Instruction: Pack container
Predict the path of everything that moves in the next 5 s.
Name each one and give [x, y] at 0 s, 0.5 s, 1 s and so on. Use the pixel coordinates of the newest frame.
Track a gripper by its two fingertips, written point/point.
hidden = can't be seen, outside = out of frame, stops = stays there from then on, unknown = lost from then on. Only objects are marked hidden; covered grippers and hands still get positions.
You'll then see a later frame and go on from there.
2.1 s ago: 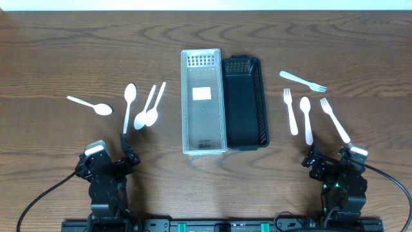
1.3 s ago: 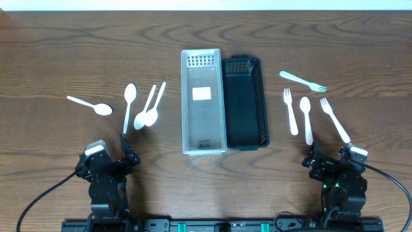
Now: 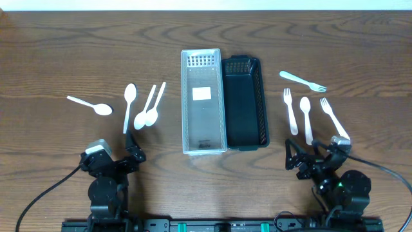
white plastic spoon with wide handle: [307, 119] [307, 119] [307, 119] [307, 119] [310, 119] [307, 116] [258, 95] [238, 121] stops
left gripper: [82, 155]/[128, 131] [91, 128]/[128, 121] [120, 87]/[139, 99] [129, 82]/[145, 96] stops
right gripper: [288, 140]/[318, 142] [299, 88]/[315, 98] [303, 89]/[317, 95] [301, 106]/[316, 109] [307, 112]/[314, 113] [305, 108]/[311, 108] [256, 96]/[262, 95] [236, 107]/[248, 106] [333, 85]/[349, 86] [331, 104]/[344, 102] [329, 115]/[341, 111]

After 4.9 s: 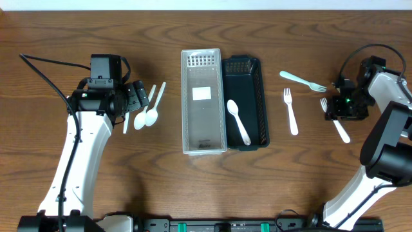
white plastic fork: [335, 120] [336, 120] [330, 121] [323, 128] [281, 98] [236, 118] [232, 123] stops
white plastic fork: [290, 111] [290, 111] [290, 111] [290, 111] [290, 111] [290, 111] [290, 111] [291, 111] [292, 112] [287, 108] [260, 98]
right gripper: [328, 115]/[341, 111] [331, 114]/[338, 112] [325, 113]/[331, 111] [320, 118]/[325, 117] [278, 92]/[284, 92] [245, 99]/[252, 99] [291, 71]/[304, 73] [290, 91]/[302, 92] [287, 102]/[294, 101] [283, 101]/[289, 100] [256, 94]/[263, 93]

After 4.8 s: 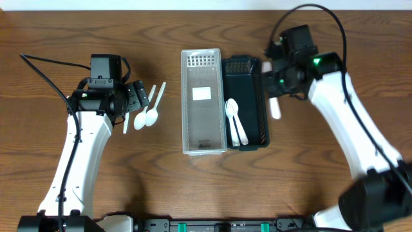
white plastic fork: [271, 90] [243, 110] [248, 112] [252, 113] stops
mint green plastic fork: hidden [303, 82] [303, 82] [303, 82] [303, 82] [303, 82] [303, 82] [302, 83] [301, 85] [299, 88] [298, 91]
right gripper: [268, 88]/[274, 86] [238, 102]/[245, 102] [273, 81]/[284, 88] [299, 64]/[312, 80] [292, 62]/[304, 89] [292, 63]/[306, 90] [290, 62]/[306, 89] [294, 63]/[308, 90] [303, 71]/[310, 95] [306, 77]/[310, 98] [308, 80]/[315, 99]

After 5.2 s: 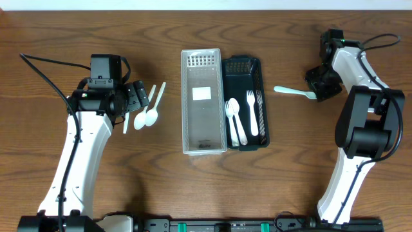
mint green plastic fork: [297, 93] [297, 93] [297, 91] [298, 87] [299, 97] [299, 99] [298, 100] [298, 101] [298, 105] [297, 114] [297, 117]
right gripper: [309, 81]/[318, 99] [305, 84]/[316, 102] [296, 79]/[308, 97] [297, 78]/[313, 92] [297, 88]/[316, 101] [296, 86]/[317, 99] [291, 80]/[309, 97] [286, 75]/[300, 96] [285, 73]/[295, 97] [293, 77]/[301, 102] [292, 78]/[307, 104]

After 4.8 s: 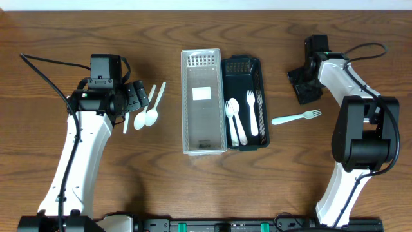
mint green plastic fork: [297, 117] [297, 117] [297, 117] [299, 116] [306, 120] [292, 108] [256, 105] [243, 124] stops
left gripper: [130, 82]/[145, 97] [130, 82]/[145, 97] [130, 82]/[145, 97] [130, 82]/[145, 97] [130, 82]/[145, 97] [130, 82]/[145, 97] [130, 82]/[145, 97] [133, 87]/[149, 99] [130, 91]/[147, 96] [120, 89]/[137, 89] [122, 96]/[140, 97]
right gripper: [291, 77]/[302, 102] [294, 80]/[313, 108] [292, 94]/[307, 118] [296, 106]/[307, 120] [305, 113]/[313, 118] [289, 105]/[295, 105] [254, 96]/[263, 96] [272, 88]/[286, 93] [324, 69]/[346, 80] [334, 74]/[358, 89] [334, 75]/[358, 89]

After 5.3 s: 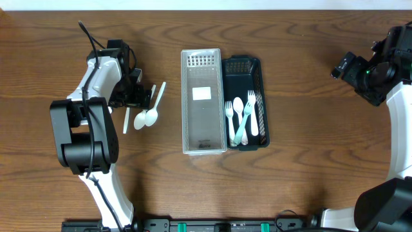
white plastic spoon: [129, 105] [129, 105] [131, 101] [143, 82] [193, 87] [201, 119] stops
white plastic spoon: [155, 107] [155, 107] [155, 107] [155, 107] [155, 107] [155, 107] [155, 107] [155, 107] [155, 111] [168, 106] [193, 85]
left gripper: [125, 100]/[144, 101] [126, 100]/[137, 101] [129, 97]/[134, 97] [141, 78]/[146, 79] [189, 80]/[197, 81] [184, 91]/[200, 91] [152, 90]/[166, 91] [153, 98]/[165, 100] [154, 102]/[162, 104] [167, 96]/[173, 97] [192, 77]/[198, 78]

